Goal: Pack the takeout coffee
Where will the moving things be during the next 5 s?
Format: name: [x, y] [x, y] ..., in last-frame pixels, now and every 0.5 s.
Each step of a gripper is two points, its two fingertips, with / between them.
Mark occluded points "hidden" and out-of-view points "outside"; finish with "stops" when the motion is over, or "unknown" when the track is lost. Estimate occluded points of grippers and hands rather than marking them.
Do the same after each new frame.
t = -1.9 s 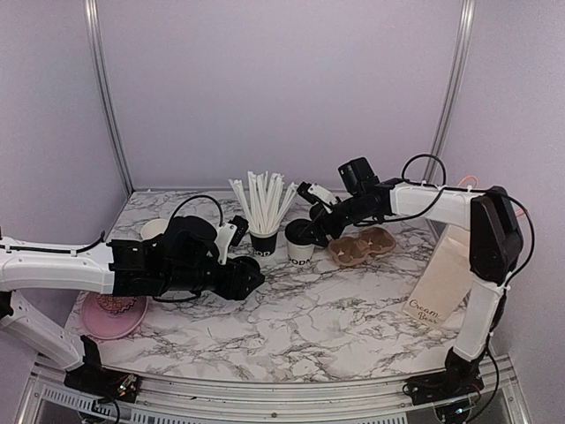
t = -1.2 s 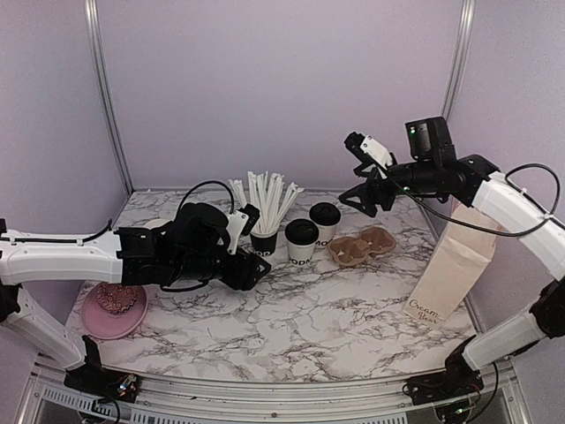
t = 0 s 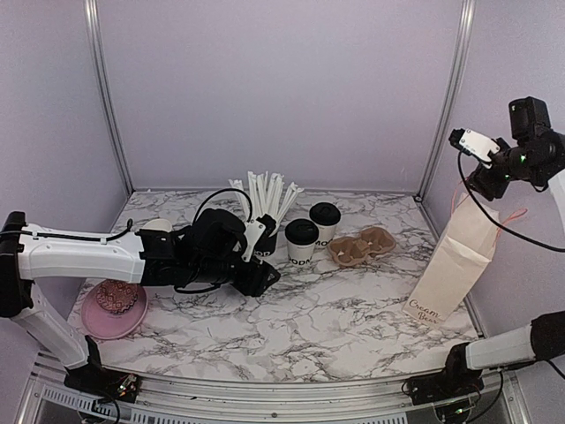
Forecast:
paper bag with orange handles: [452, 263] [441, 260] [424, 259] [415, 259] [415, 259] [415, 262] [409, 289] [403, 317] [403, 320] [401, 319] [363, 312]
robot's left gripper: [259, 265]/[279, 277] [262, 263]/[281, 276] [277, 249]/[296, 261] [280, 247]/[299, 260] [288, 256]/[305, 270] [291, 261]/[308, 276] [292, 257]/[312, 271] [344, 238]/[367, 253] [359, 286]/[383, 309] [380, 282]/[394, 289] [336, 264]/[336, 264]
robot's right gripper: [467, 184]/[480, 162] [439, 194]/[439, 194] [414, 201]/[416, 189] [432, 172]/[441, 145] [430, 170]/[443, 159] [428, 212]/[443, 204] [417, 266]/[426, 251] [406, 288]/[412, 269] [408, 243]/[417, 225] [410, 233]/[421, 216] [412, 229]/[424, 212]

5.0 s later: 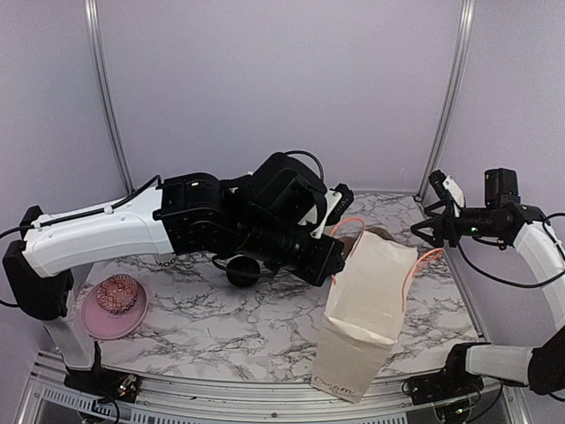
paper bag with orange handles: [365, 312] [339, 308] [313, 304] [304, 303] [304, 303] [303, 302] stops
brown cardboard cup carrier: [361, 246] [361, 246] [361, 246] [361, 246] [363, 248] [367, 250] [370, 251] [370, 251] [372, 250] [374, 253] [375, 256]
robot's left gripper: [341, 266]/[341, 266] [294, 272]/[294, 272] [270, 230]/[285, 244] [270, 247]/[283, 260] [267, 242]/[281, 257] [263, 235]/[280, 253] [262, 232]/[279, 251] [259, 230]/[276, 250] [259, 234]/[275, 254] [257, 239]/[273, 259] [256, 240]/[272, 261]
robot's right gripper: [412, 229]/[424, 212] [409, 229]/[420, 213] [406, 229]/[417, 212] [381, 239]/[392, 225] [375, 226]/[380, 222] [383, 247]/[386, 244] [385, 258]/[387, 255] [379, 231]/[381, 229] [389, 249]/[391, 246] [407, 254]/[411, 250] [378, 252]/[384, 244]

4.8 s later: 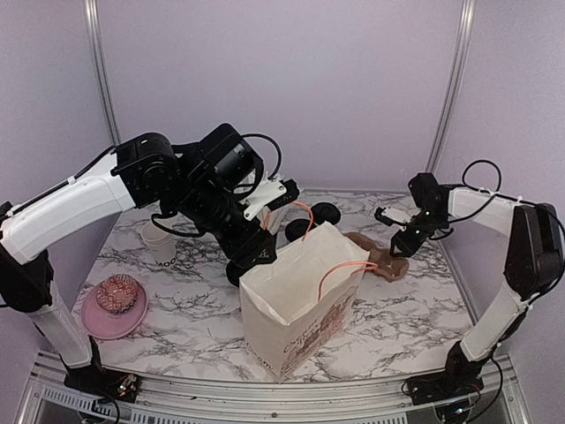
paper bag with orange handles: [301, 299] [301, 299] [301, 299] [301, 299] [301, 299] [292, 288] [282, 285] [282, 285] [282, 285] [282, 285] [288, 287]
brown cardboard cup carrier: [375, 256] [376, 256] [376, 256] [376, 256] [376, 256] [373, 222] [364, 169] [311, 159] [265, 215] [274, 243] [284, 250]
robot's left gripper: [257, 239]/[273, 260] [255, 241]/[271, 262] [255, 243]/[271, 263] [256, 246]/[272, 267] [256, 246]/[272, 267] [255, 222]/[268, 237] [247, 203]/[271, 229] [195, 176]/[227, 200] [175, 170]/[211, 189] [161, 171]/[198, 189] [160, 173]/[197, 189]
robot's right gripper: [391, 254]/[398, 247] [373, 250]/[380, 241] [371, 258]/[379, 250] [367, 256]/[374, 248] [369, 257]/[373, 252] [369, 221]/[372, 216] [368, 170]/[369, 163] [325, 169]/[318, 157] [272, 226]/[268, 216] [280, 247]/[278, 238] [293, 257]/[292, 248]

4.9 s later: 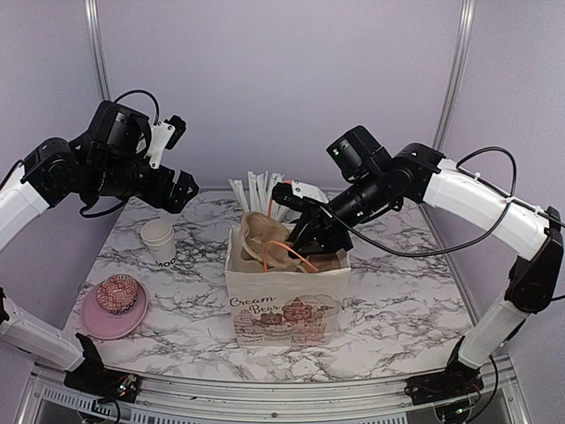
paper bag with orange handles: [286, 286] [298, 288] [311, 290] [319, 290] [320, 290] [324, 284] [326, 274] [325, 273] [325, 273] [325, 272] [332, 271]
robot's left gripper: [160, 174]/[196, 190] [166, 174]/[201, 190] [171, 180]/[205, 196] [175, 190]/[208, 206] [176, 190]/[209, 206] [178, 191]/[210, 207] [164, 198]/[193, 207] [182, 218]/[205, 226] [208, 217]/[227, 228] [210, 214]/[228, 225] [214, 205]/[231, 217]
robot's right gripper: [291, 254]/[290, 245] [301, 267]/[301, 258] [309, 292]/[307, 283] [312, 310]/[310, 301] [314, 318]/[311, 300] [312, 296]/[307, 270] [316, 267]/[310, 240] [333, 217]/[327, 189] [347, 219]/[347, 192] [335, 220]/[335, 210] [343, 224]/[343, 223]

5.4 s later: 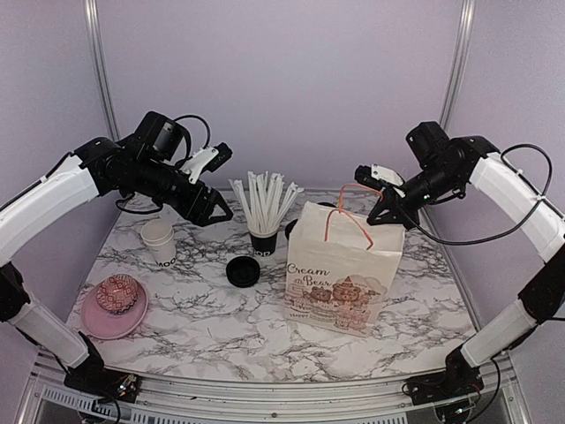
paper bag with orange handles: [342, 268] [354, 266] [358, 269] [325, 282] [283, 289] [274, 291] stops
robot's left gripper: [214, 205]/[231, 217] [215, 210]/[231, 223] [215, 215]/[231, 228] [211, 212]/[226, 225] [216, 203]/[228, 221] [234, 216]/[246, 234] [244, 226]/[251, 238] [247, 237]/[249, 239] stops
robot's right gripper: [369, 222]/[369, 222] [394, 222]/[394, 222] [378, 227]/[378, 227] [333, 241]/[333, 241] [280, 233]/[280, 233] [300, 219]/[295, 199] [329, 205]/[337, 188] [324, 213]/[338, 194] [320, 219]/[334, 202] [319, 219]/[331, 204] [321, 218]/[330, 207]

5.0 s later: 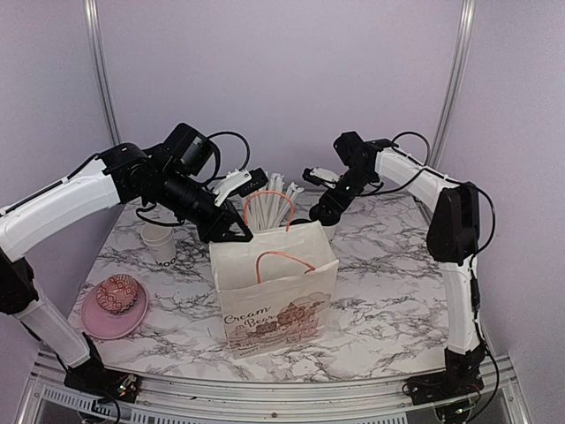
white coffee cup with black lid: [324, 223] [324, 225] [324, 226] [324, 226] [328, 229] [342, 243] [360, 286] [366, 300] [366, 303] [366, 293] [361, 210]
robot's right gripper: [321, 217]/[330, 207] [333, 224]/[340, 215] [325, 212]/[340, 194] [319, 218]/[333, 202] [320, 220]/[330, 208] [338, 231]/[349, 218] [363, 282]/[366, 261] [368, 301]/[365, 274] [375, 306]/[371, 278] [372, 297]/[368, 273] [372, 218]/[372, 190]

